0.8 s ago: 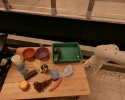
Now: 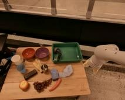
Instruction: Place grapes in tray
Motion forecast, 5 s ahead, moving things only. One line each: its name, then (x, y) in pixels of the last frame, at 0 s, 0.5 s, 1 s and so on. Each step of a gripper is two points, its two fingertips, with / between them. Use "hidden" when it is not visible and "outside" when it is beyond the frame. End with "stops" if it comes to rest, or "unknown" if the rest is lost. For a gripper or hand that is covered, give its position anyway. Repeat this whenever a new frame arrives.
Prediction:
robot's right gripper: (84, 66)/(96, 73) (84, 66)/(96, 73) (84, 66)/(96, 73) (84, 65)/(95, 72) (74, 62)/(86, 68) (58, 66)/(71, 70) (52, 71)/(66, 72) (50, 72)/(64, 73) (43, 76)/(55, 76) (39, 79)/(51, 79) (38, 81)/(50, 82)

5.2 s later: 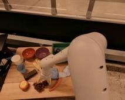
bunch of dark red grapes: (42, 85) (42, 87) (43, 87) (45, 79) (47, 68) (48, 65) (54, 58) (60, 52) (61, 51) (63, 51) (66, 51)
robot's right gripper: (39, 82)/(51, 83) (44, 83)/(49, 84) (47, 82)/(48, 82) (47, 76)/(48, 76) (51, 62)/(52, 62) (51, 61)/(52, 61) (55, 55)/(56, 55) (63, 48)/(64, 48) (64, 47)/(65, 48) (67, 47)/(68, 47) (68, 49)/(69, 50)

